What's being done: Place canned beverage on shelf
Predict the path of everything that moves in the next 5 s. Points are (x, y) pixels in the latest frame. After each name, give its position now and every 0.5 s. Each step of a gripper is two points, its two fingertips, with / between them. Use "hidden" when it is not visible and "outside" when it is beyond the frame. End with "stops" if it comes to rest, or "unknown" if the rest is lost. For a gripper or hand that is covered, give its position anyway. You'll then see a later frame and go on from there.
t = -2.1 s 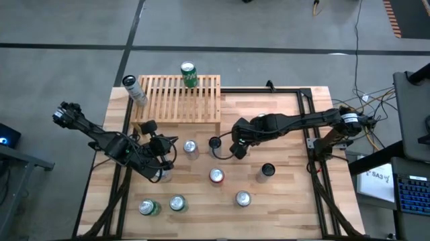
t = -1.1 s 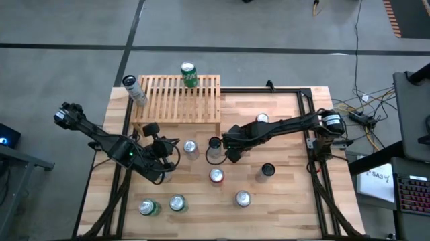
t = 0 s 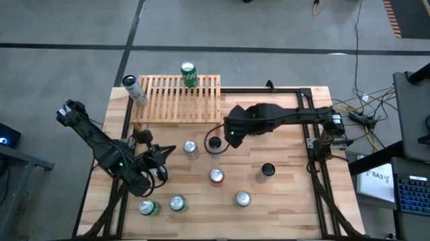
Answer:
red soda can: hidden (220, 115) (209, 113) (200, 110) (200, 109) (202, 110) (203, 110) (204, 111) (205, 113) stops
robot's left gripper: (175, 146)/(175, 146) (176, 145)/(176, 145) (178, 142)/(178, 143) (179, 124)/(185, 131) (187, 116)/(194, 128) (193, 109)/(200, 121) (195, 109)/(202, 122) (198, 106)/(206, 120) (200, 105)/(209, 117) (205, 109)/(212, 121) (198, 108)/(206, 121)
robot's right gripper: (236, 129)/(245, 120) (221, 118)/(229, 107) (210, 119)/(216, 106) (204, 116)/(208, 102) (203, 116)/(208, 101) (205, 117)/(210, 103) (205, 117)/(210, 103) (205, 117)/(211, 103) (205, 118)/(210, 104) (203, 120)/(210, 103) (206, 112)/(214, 94)

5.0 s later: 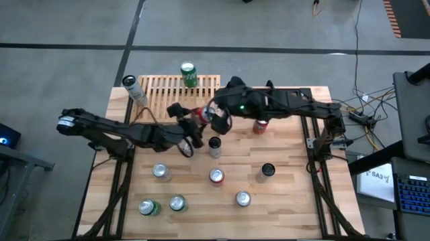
red soda can: (202, 115) (177, 108) (170, 107) stops
robot's left gripper: (198, 108)/(206, 121) (174, 104)/(184, 114) (168, 104)/(178, 112) (168, 105)/(178, 113) (166, 106)/(177, 113) (164, 105)/(175, 112) (164, 106)/(175, 112) (163, 106)/(176, 113) (163, 103)/(177, 111) (161, 98)/(176, 107) (158, 89)/(173, 100)
robot's right gripper: (206, 112)/(214, 94) (208, 118)/(213, 99) (211, 125)/(215, 105) (214, 126)/(219, 108) (212, 128)/(216, 110) (212, 129)/(216, 111) stops

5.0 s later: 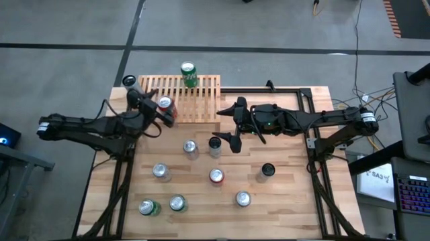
red soda can: (167, 108) (167, 108) (167, 108) (167, 108) (167, 108) (167, 108) (167, 104) (167, 104) (168, 104) (169, 100) (169, 99)
robot's left gripper: (158, 89)/(173, 100) (164, 103)/(173, 112) (164, 122)/(165, 122) (166, 124)/(166, 124) (166, 119)/(166, 119) (167, 116)/(167, 116) (165, 113)/(165, 113) (169, 117)/(169, 117) (168, 112)/(168, 112) (168, 108)/(168, 108) (167, 106)/(167, 106)

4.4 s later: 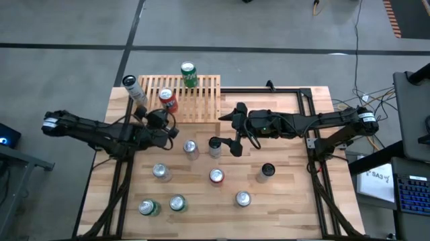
red soda can: (169, 100) (169, 99) (169, 98) (169, 96) (169, 94) (169, 92) stops
robot's left gripper: (168, 109)/(168, 109) (167, 106)/(167, 106) (176, 116)/(176, 116) (173, 106)/(173, 106) (171, 101)/(171, 101) (170, 98)/(170, 98) (170, 97)/(170, 97) (181, 98)/(182, 98) (180, 95)/(180, 95) (178, 93)/(178, 93) (175, 91)/(175, 91)

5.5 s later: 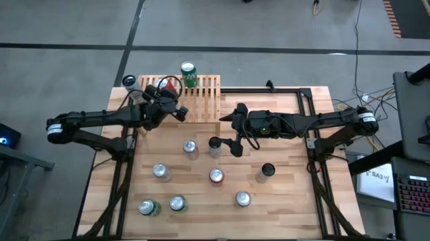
robot's left gripper: (175, 91)/(175, 91) (180, 96)/(180, 96) (183, 98)/(183, 98) (180, 96)/(180, 96) (177, 98)/(177, 98) (175, 96)/(175, 96) (176, 96)/(176, 96) (177, 93)/(177, 93) (173, 91)/(173, 91) (174, 93)/(174, 93) (162, 108)/(162, 108)

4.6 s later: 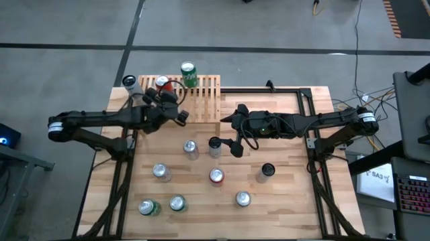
robot's left gripper: (176, 95)/(176, 95) (160, 109)/(160, 109) (164, 103)/(164, 103) (163, 98)/(163, 98) (166, 96)/(166, 96) (165, 92)/(165, 92) (170, 98)/(170, 98) (174, 89)/(174, 89) (171, 85)/(171, 85) (170, 85)/(170, 85) (176, 89)/(176, 89)

